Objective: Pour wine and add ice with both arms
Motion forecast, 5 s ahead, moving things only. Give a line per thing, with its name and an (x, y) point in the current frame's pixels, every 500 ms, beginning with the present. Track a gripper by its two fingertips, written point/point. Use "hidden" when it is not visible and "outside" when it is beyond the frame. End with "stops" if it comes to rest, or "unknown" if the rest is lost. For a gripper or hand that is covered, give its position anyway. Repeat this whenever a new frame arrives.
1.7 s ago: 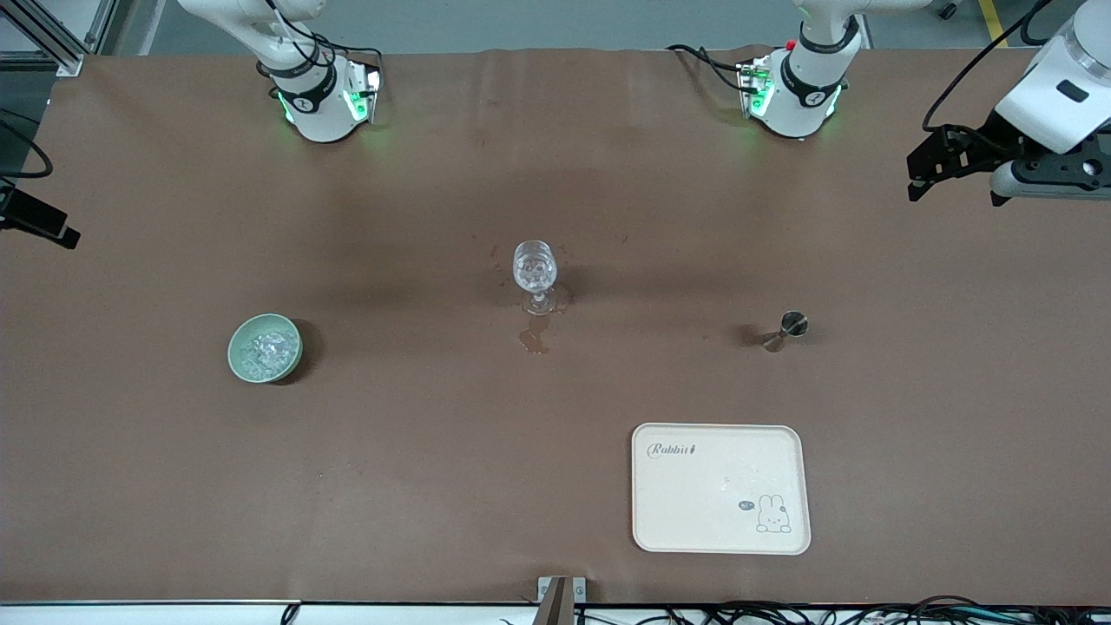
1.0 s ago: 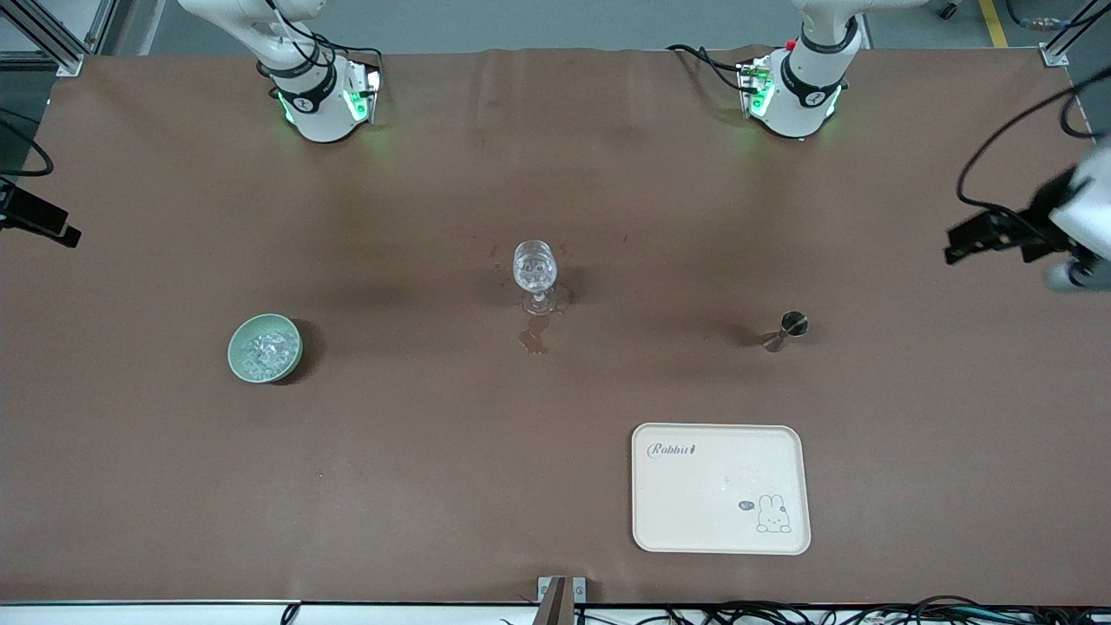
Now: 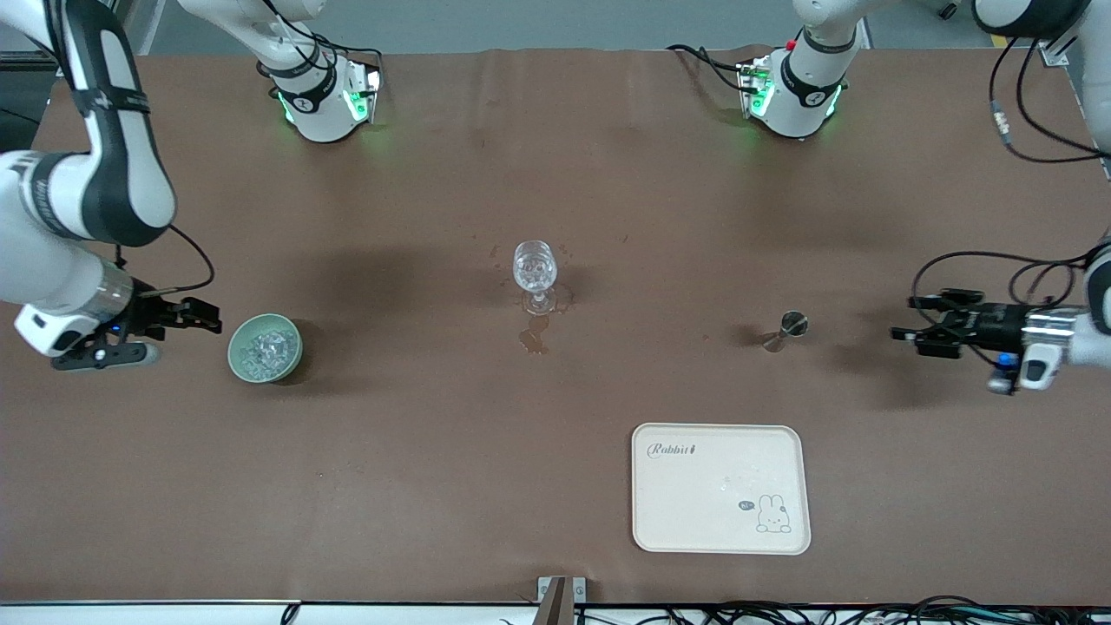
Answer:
small metal jigger: (786, 330) (786, 330) (786, 330) (786, 330) (786, 330) (786, 330) (786, 330) (786, 330) (785, 329) (783, 326) (762, 326)
robot's left gripper: (893, 332)/(908, 303) (813, 336)/(825, 303) (791, 340)/(804, 306) (787, 344)/(798, 310) (781, 346)/(791, 312) (777, 343)/(787, 313) (776, 344)/(785, 316) (774, 342)/(782, 317) (772, 335)/(778, 316) (770, 329)/(773, 320) (748, 332)/(751, 322)
robot's right gripper: (161, 334)/(214, 327) (217, 351)/(264, 341) (241, 351)/(273, 344) (247, 348)/(275, 341) (252, 348)/(273, 342) (258, 347)/(269, 344) (250, 347)/(261, 344) (171, 347)/(185, 347) (54, 287)/(69, 290) (36, 228)/(52, 231) (45, 228)/(61, 230)

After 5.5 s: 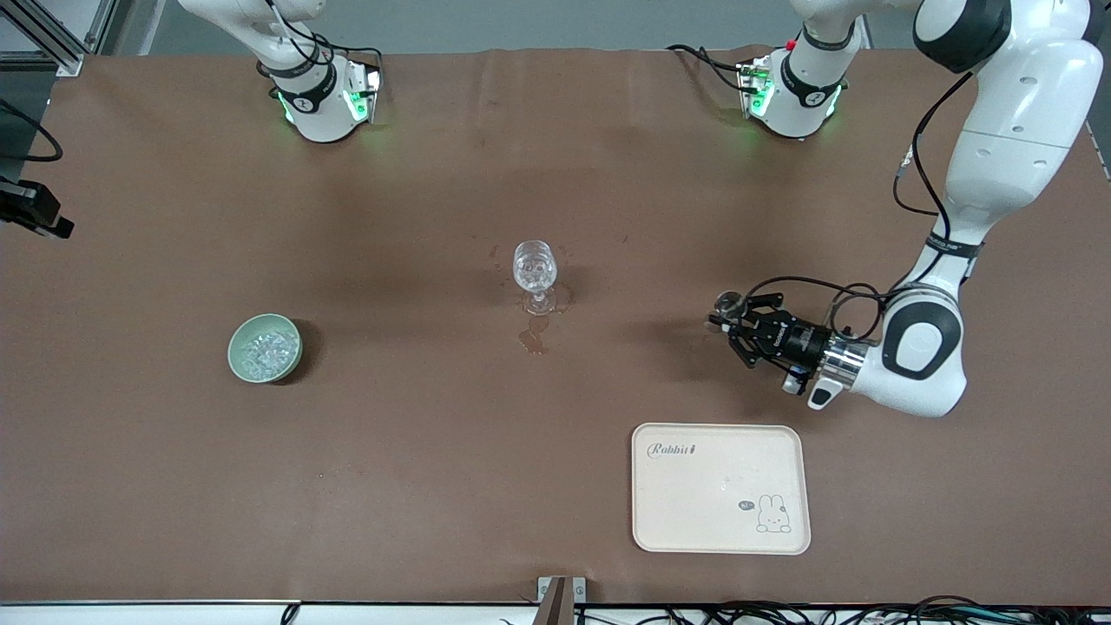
small metal jigger: (724, 312) (661, 284) (587, 258) (561, 246) (555, 242) (549, 240) (545, 241) (541, 247) (540, 242) stops
robot's left gripper: (709, 317)/(714, 307) (647, 292)/(651, 281) (579, 272)/(581, 260) (570, 261)/(573, 249) (567, 254)/(569, 242) (569, 255)/(571, 244) (568, 256)/(569, 245) (562, 258)/(562, 247) (562, 255)/(562, 244) (567, 243)/(566, 232) (568, 243)/(567, 232)

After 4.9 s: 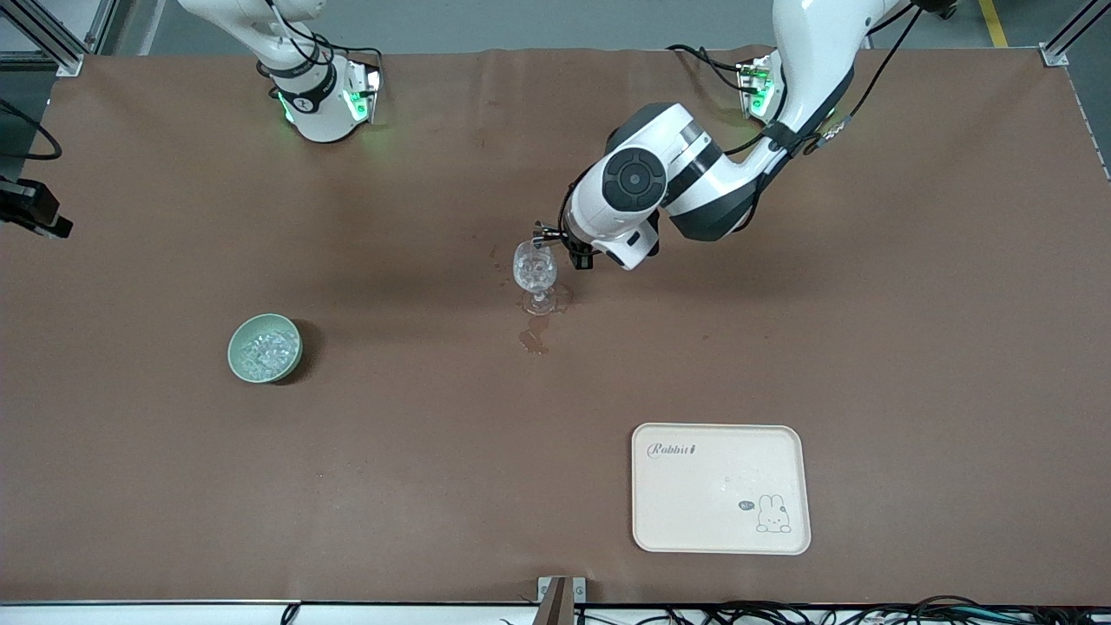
small metal jigger: (540, 234) (544, 240) (594, 290) (645, 340) (725, 406) (748, 442) (753, 447) stops
robot's left gripper: (568, 243)/(567, 231) (568, 249)/(568, 238) (569, 267)/(573, 256) (648, 351)/(650, 339) (731, 429)/(729, 417) (741, 455)/(738, 443) (745, 459)/(741, 447) (747, 461)/(743, 450) (748, 462)/(742, 446) (756, 473)/(744, 439) (768, 477)/(753, 428)
robot's right gripper: (51, 228)/(67, 230) (51, 228)/(67, 230) (65, 230)/(83, 231) (213, 216)/(229, 219) (401, 211)/(416, 212) (475, 233)/(489, 234) (506, 242)/(519, 243) (517, 251)/(529, 252) stops

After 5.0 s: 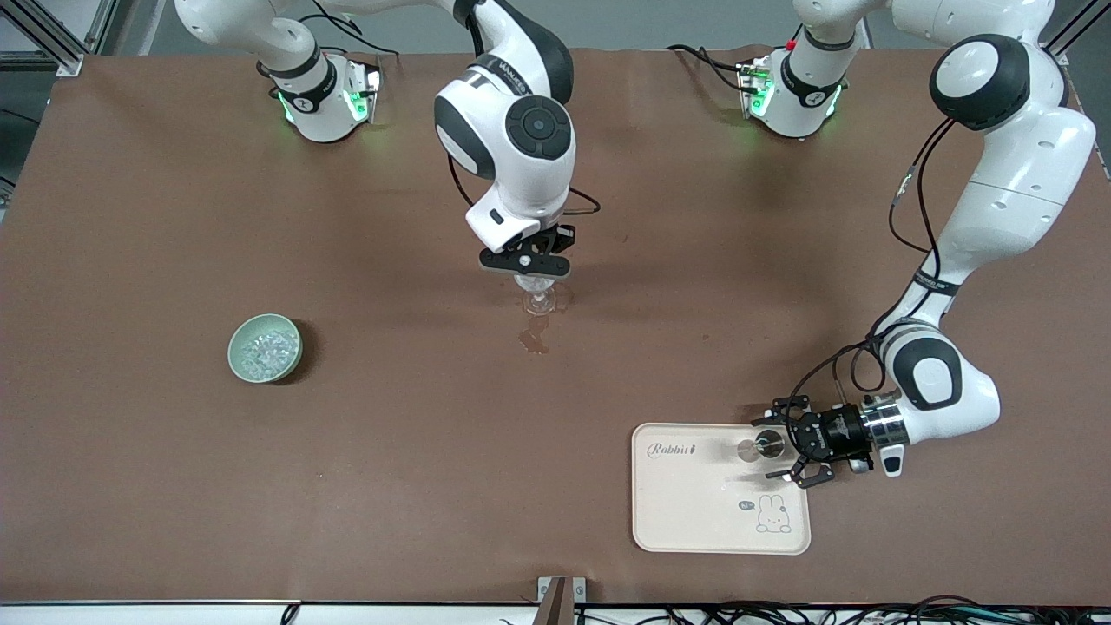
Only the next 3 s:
robot's left gripper: (768, 477)/(753, 428) (781, 467)/(775, 419) (805, 444)/(822, 404) (828, 415)/(876, 391) (884, 381)/(956, 373) (918, 315)/(998, 308) (944, 246)/(1024, 241)
robot's right gripper: (515, 251)/(538, 254) (502, 259)/(543, 265) (371, 259)/(436, 270) (178, 255)/(244, 274) outside/(72, 252) outside/(61, 232) outside/(54, 228)

